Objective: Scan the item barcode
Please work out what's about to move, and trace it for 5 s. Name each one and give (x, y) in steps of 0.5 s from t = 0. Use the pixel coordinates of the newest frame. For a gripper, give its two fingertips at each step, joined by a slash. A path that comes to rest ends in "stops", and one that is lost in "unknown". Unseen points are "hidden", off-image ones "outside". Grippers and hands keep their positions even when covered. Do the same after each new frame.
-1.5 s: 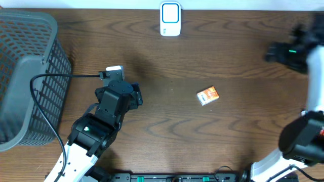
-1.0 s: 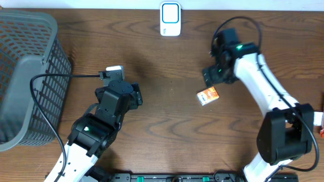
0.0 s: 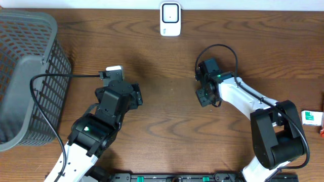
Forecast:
small orange and white packet: hidden hidden hidden hidden hidden (177, 60) (177, 59) (174, 59) (170, 49) (167, 31) (165, 13)
robot's right gripper: (203, 100)/(212, 96) (199, 101)/(216, 95) (201, 101)/(213, 96) (185, 89)/(195, 85) (174, 77)/(177, 68) (175, 71)/(174, 57) (175, 70)/(173, 55) (173, 67)/(172, 58) (163, 53)/(166, 48) (162, 23)/(164, 25) outside/(157, 1)

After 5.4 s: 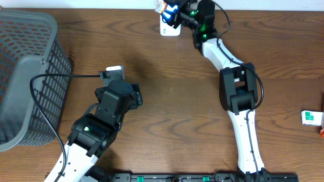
small orange and white packet: (165, 7) (171, 14) (172, 16) (169, 16) (168, 15) (168, 15) (168, 15) (170, 14) (170, 13) (171, 11) (170, 8)
robot's right gripper: outside/(159, 8) (168, 6)/(166, 17) (169, 8)/(167, 20) (165, 7)/(163, 20) (165, 5)/(162, 18) (166, 5)/(163, 18) (165, 8)/(163, 20) (167, 3)/(165, 16) (168, 7)/(165, 20) (170, 1)/(166, 16) (169, 3)/(166, 16)

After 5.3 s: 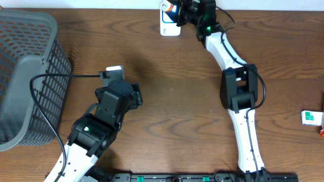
small orange and white packet: (168, 7) (158, 14) hidden hidden hidden hidden (304, 111) hidden hidden hidden hidden
robot's left gripper: (111, 87)/(135, 84) (111, 87)/(135, 84) (111, 87)/(135, 84) (111, 87)/(135, 84) (111, 87)/(135, 84) (111, 87)/(135, 84) (110, 85)/(137, 82) (96, 96)/(124, 96) (105, 96)/(130, 96) (104, 100)/(126, 100) (109, 101)/(125, 100)
robot's right gripper: (164, 1)/(163, 7) (151, 11)/(152, 17) (167, 42)/(174, 44) (253, 61)/(260, 63) (299, 107)/(314, 120) (289, 66)/(309, 82) (231, 51)/(255, 61) (213, 58)/(238, 65) (215, 59)/(240, 67) stops

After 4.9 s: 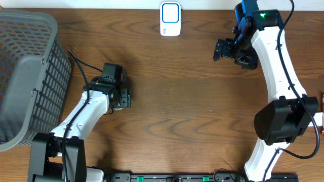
white jar with green lid: (117, 100) hidden hidden hidden hidden hidden hidden hidden hidden (174, 100) (174, 100)
robot's left gripper: (108, 101)/(125, 100) (112, 103)/(128, 101) (135, 94)/(150, 90) (152, 102)/(166, 95) (166, 97)/(179, 90) (174, 96)/(189, 91) (172, 100)/(189, 95) (173, 101)/(193, 95) (173, 107)/(189, 93) (157, 94)/(180, 82) (102, 96)/(132, 94)
robot's right gripper: (216, 59)/(241, 66) (218, 60)/(243, 67) (220, 64)/(245, 71) (231, 65)/(257, 74) (231, 65)/(256, 74) (231, 65)/(256, 74) (231, 65)/(256, 74) (231, 65)/(256, 74) (231, 65)/(256, 74) (229, 68)/(254, 76) (185, 76)/(209, 87)

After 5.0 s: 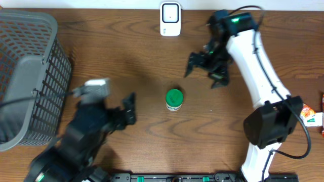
white jar with green lid: (174, 100) (174, 100) (173, 100) (172, 99) (175, 96) (174, 88) (173, 86) (172, 86) (171, 87) (172, 91) (173, 91)
robot's left gripper: (102, 96)/(132, 94) (81, 110)/(111, 105) (80, 113)/(110, 109) (80, 113)/(110, 109) (80, 114)/(110, 109) (80, 113)/(110, 109) (79, 117)/(110, 113) (78, 118)/(109, 114) (78, 119)/(109, 114) stops
robot's right gripper: (185, 76)/(209, 87) (161, 87)/(185, 98) (161, 98)/(180, 109) (167, 99)/(179, 104) (169, 98)/(183, 97) (166, 91)/(181, 81) (168, 93)/(188, 82) (156, 84)/(180, 85) (158, 84)/(182, 86) (160, 90)/(184, 91) (162, 92)/(185, 91)

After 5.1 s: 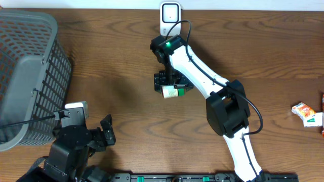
white jar with green lid: (173, 90) (173, 89) (176, 92) (190, 87) (197, 73) (200, 67) (200, 74) (194, 79) (191, 82) stops
robot's right gripper: (162, 92)/(185, 90) (161, 92)/(184, 89) (165, 95)/(183, 91) (186, 89)/(205, 82) (186, 79)/(203, 69) (192, 79)/(205, 68) (194, 88)/(207, 75) (182, 96)/(195, 80) (165, 99)/(184, 83) (179, 87)/(199, 73) (182, 86)/(198, 71)

